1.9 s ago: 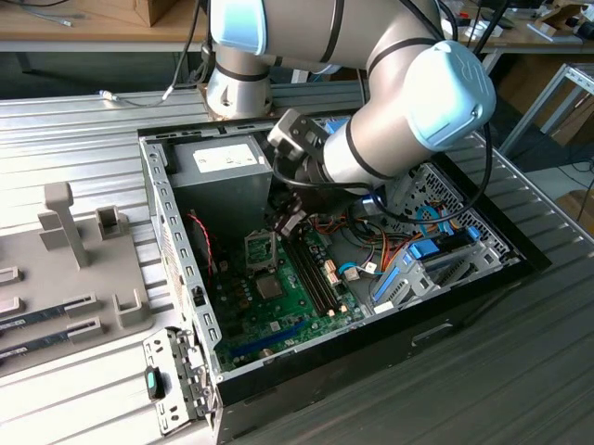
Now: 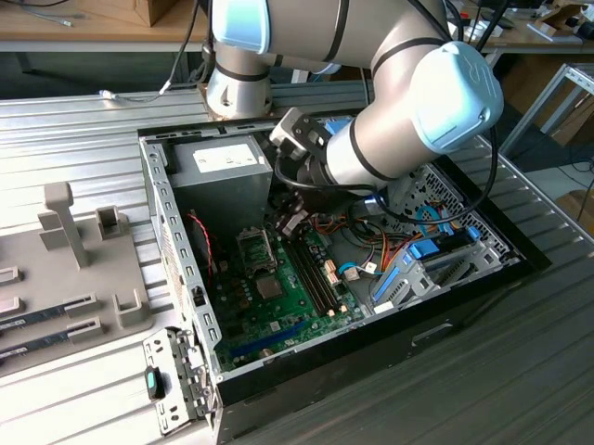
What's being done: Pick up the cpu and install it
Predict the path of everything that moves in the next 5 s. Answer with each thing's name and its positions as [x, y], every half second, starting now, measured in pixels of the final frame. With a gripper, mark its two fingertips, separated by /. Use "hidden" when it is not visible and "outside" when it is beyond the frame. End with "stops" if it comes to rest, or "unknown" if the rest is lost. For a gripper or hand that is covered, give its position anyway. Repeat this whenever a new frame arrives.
gripper: [272, 220]/[272, 220] [273, 220]/[273, 221] [278, 220]/[278, 220] [275, 220]/[275, 221] [274, 224]/[273, 224] [272, 228]/[272, 228] [270, 231]/[270, 231] [267, 231]/[266, 232] [267, 230]/[266, 230] stops

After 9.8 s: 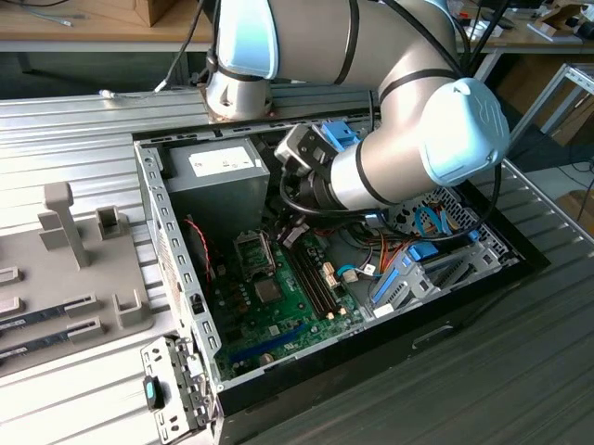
gripper: [271, 226]/[271, 226] [273, 227]/[272, 227] [270, 225]/[270, 225] [268, 224]/[267, 224] [267, 229]/[267, 229] [269, 235]/[269, 235] [270, 241]/[270, 241] [270, 238]/[270, 238] [270, 235]/[270, 235] [267, 230]/[267, 230] [265, 231]/[265, 231]

